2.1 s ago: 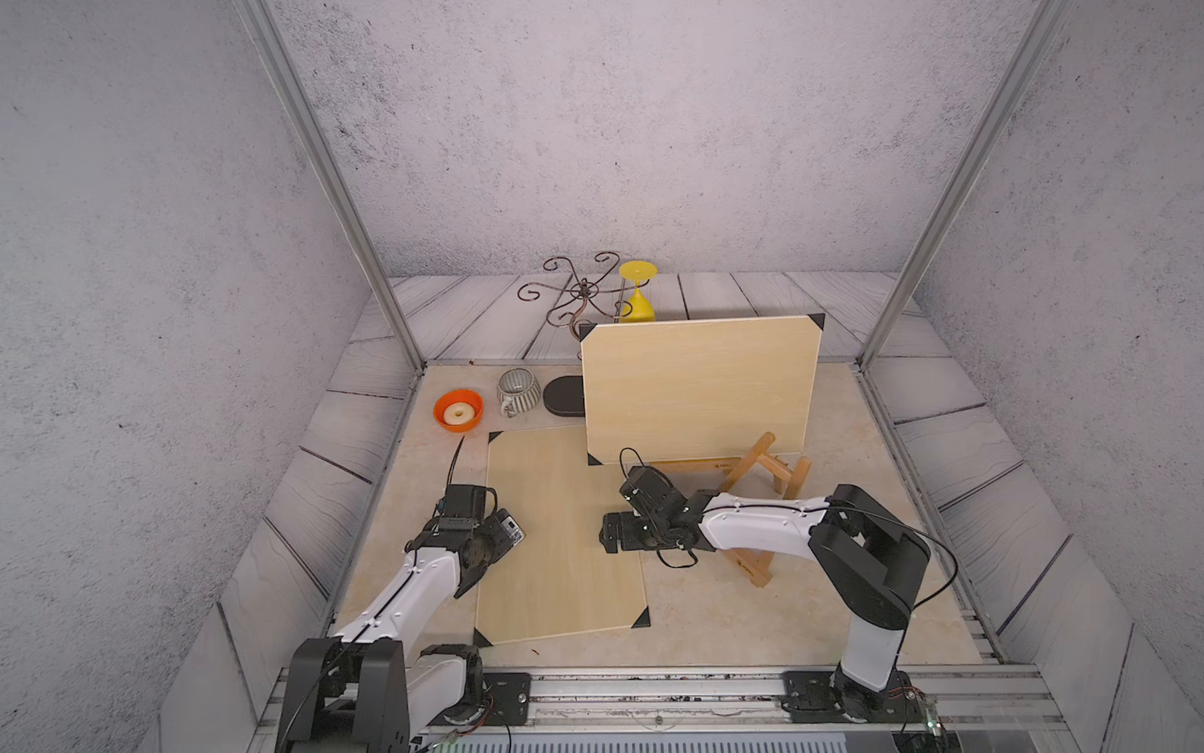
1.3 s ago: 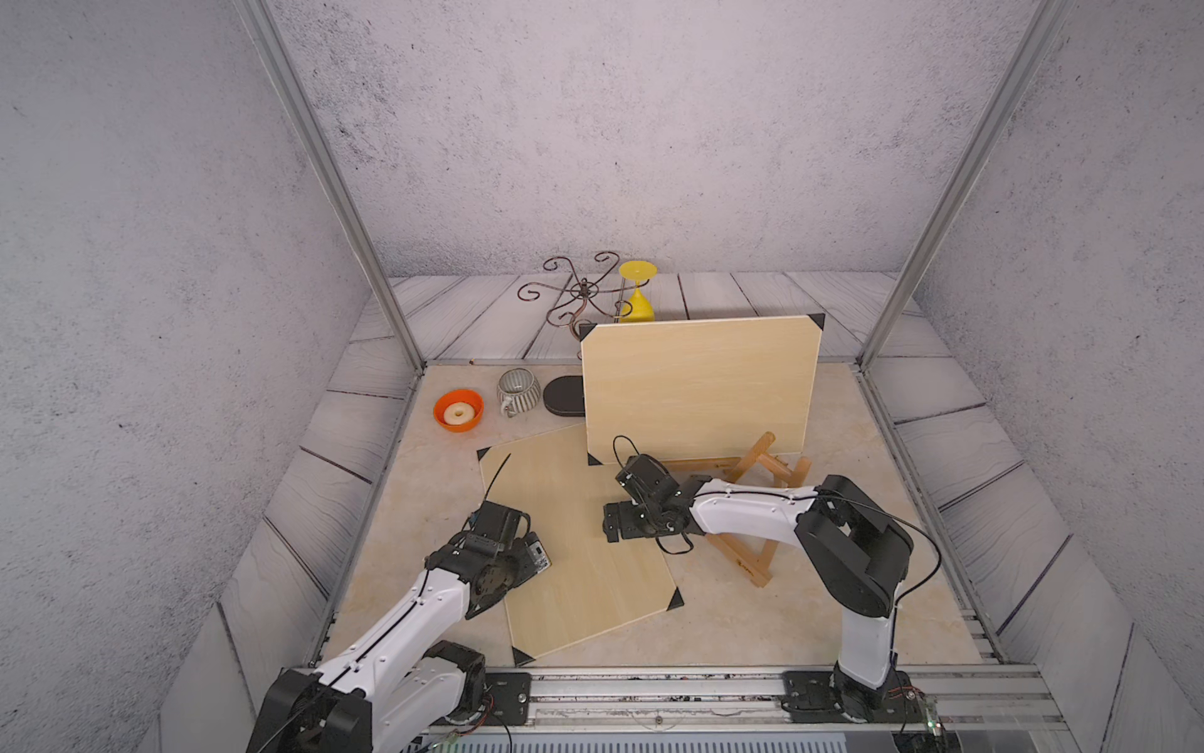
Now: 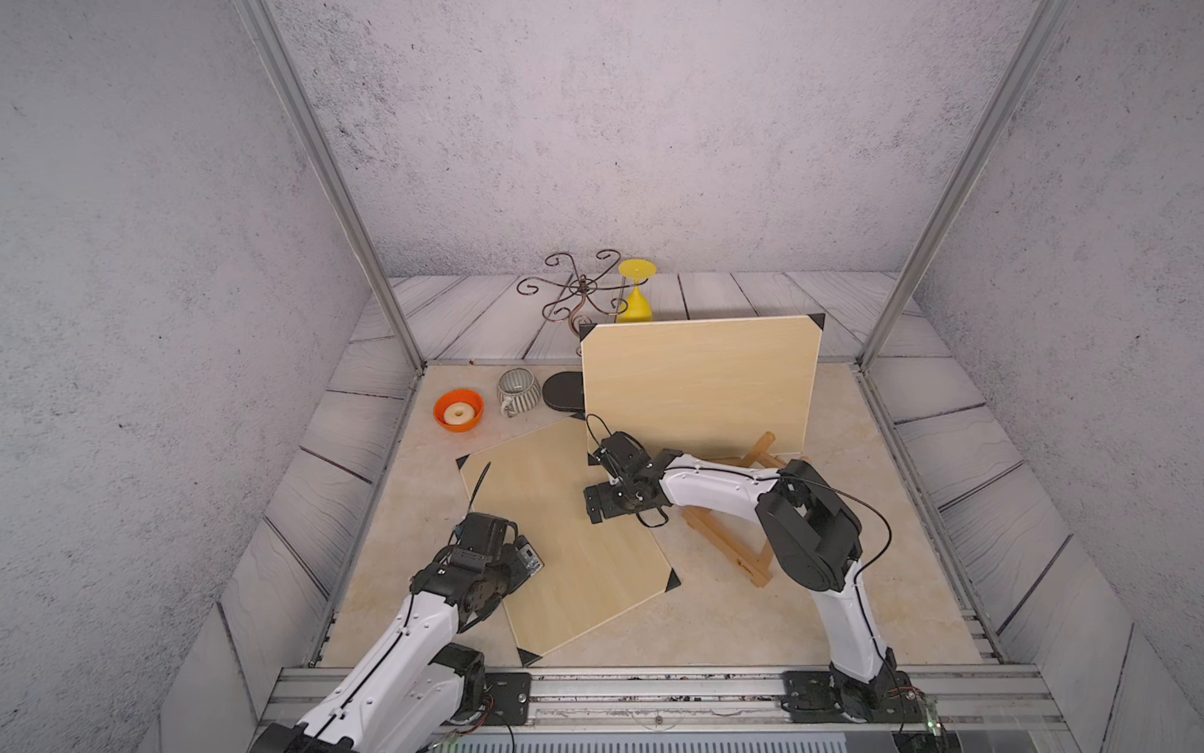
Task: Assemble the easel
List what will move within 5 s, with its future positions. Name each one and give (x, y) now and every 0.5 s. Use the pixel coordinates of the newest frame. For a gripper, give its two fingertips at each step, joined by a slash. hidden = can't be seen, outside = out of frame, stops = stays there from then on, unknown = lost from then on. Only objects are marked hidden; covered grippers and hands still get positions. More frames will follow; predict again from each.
robot's left gripper: (501, 592)/(539, 558) (517, 611)/(553, 576) (506, 614)/(542, 577) (507, 613)/(543, 576) (507, 613)/(542, 576) (499, 619)/(535, 581) (496, 621)/(532, 582) (498, 623)/(533, 584) (502, 622)/(536, 583) (505, 619)/(538, 580) (509, 609)/(541, 572)
robot's right gripper: (586, 513)/(627, 502) (576, 506)/(615, 492) (585, 519)/(624, 503) (586, 518)/(624, 508) (586, 515)/(623, 508) (584, 513)/(621, 510) (575, 497)/(607, 496) (578, 497)/(610, 498) (579, 524)/(611, 526) (585, 541)/(616, 539) (604, 536)/(621, 531)

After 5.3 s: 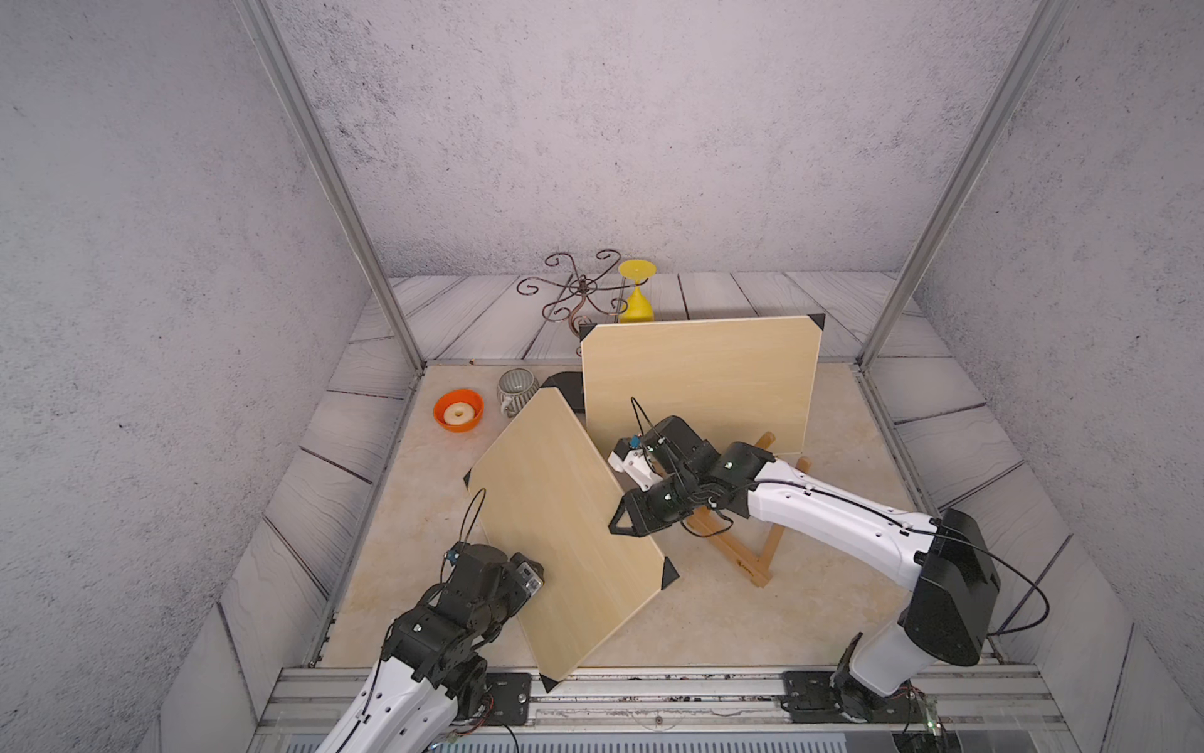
plywood board with black corners: (561, 529) (559, 527) (581, 526) (620, 520) (666, 512) (727, 498) (765, 491) (761, 502) (756, 508) stops
robot's left gripper: (509, 606)/(541, 570) (509, 601)/(542, 566) (494, 579)/(531, 549) (481, 536)/(523, 517) (493, 503)/(535, 493) (522, 483)/(563, 480) (541, 476)/(581, 477) stops
robot's right gripper: (609, 531)/(619, 527) (604, 522)/(609, 520) (625, 519)/(629, 517) (667, 516)/(671, 513) (716, 513)/(719, 509) (818, 524)/(822, 520) (833, 512)/(839, 507) (818, 524)/(823, 518) stops

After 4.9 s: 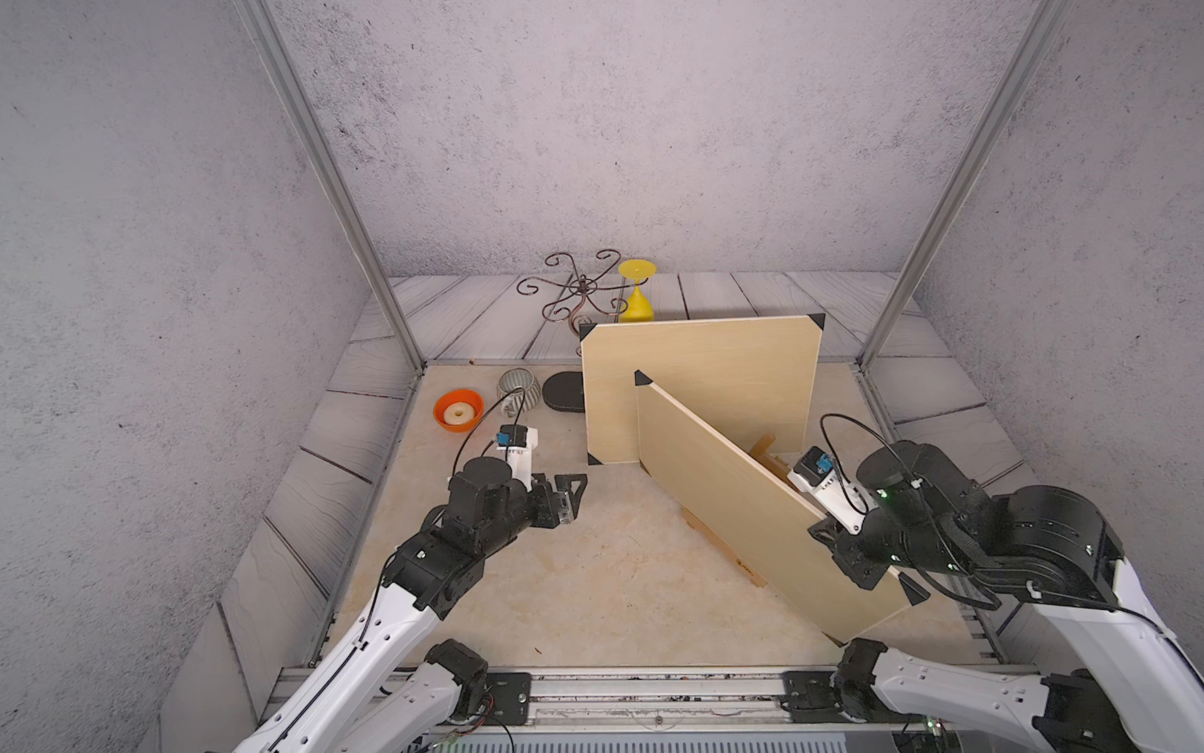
plywood board with black corners: (752, 512) (751, 518) (729, 519) (695, 515) (687, 508) (678, 507) (670, 505) stops
small wooden easel: (752, 508) (749, 510) (725, 515) (689, 520) (678, 518) (672, 520) (662, 521) stops
robot's left gripper: (547, 478)/(586, 479) (547, 478)/(586, 479) (549, 478)/(588, 481) (540, 476)/(580, 477) (532, 475)/(573, 474) (529, 475)/(571, 473) (526, 477)/(568, 475) (525, 479)/(567, 476) (523, 479)/(566, 476) (523, 479)/(566, 476) (491, 455)/(542, 444)
robot's right gripper: (813, 530)/(817, 525) (815, 535)/(819, 530) (797, 541)/(800, 536) (744, 528)/(747, 523) (750, 517)/(753, 513) (735, 509)/(738, 506) (726, 503)/(730, 501) (723, 500)/(728, 497) (715, 500)/(736, 486) (717, 477)/(756, 454) (808, 412)/(874, 414)

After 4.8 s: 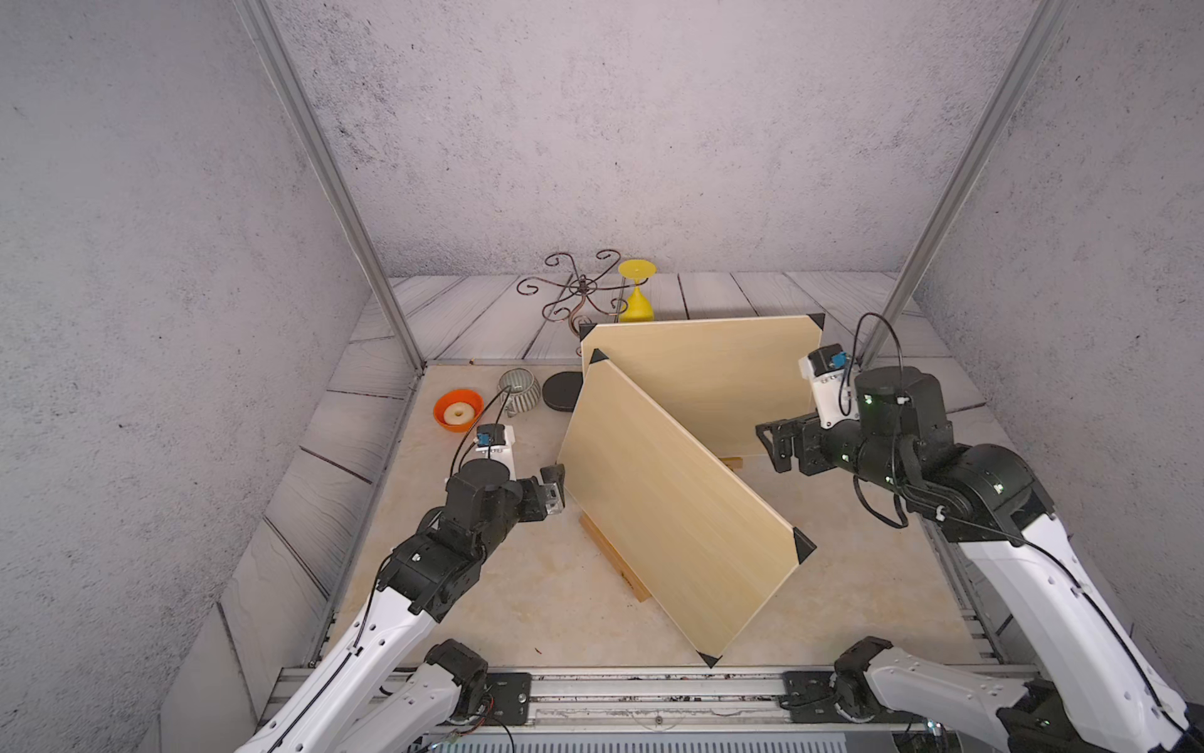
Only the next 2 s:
robot's left gripper: (512, 473)/(561, 468) (441, 473)/(491, 454) (438, 482)/(486, 472) (466, 468)/(512, 468) (455, 459)/(500, 455)
robot's right gripper: (759, 428)/(816, 413) (852, 449)/(913, 469) (827, 482)/(878, 497) (800, 471)/(849, 480) (794, 453)/(842, 460)

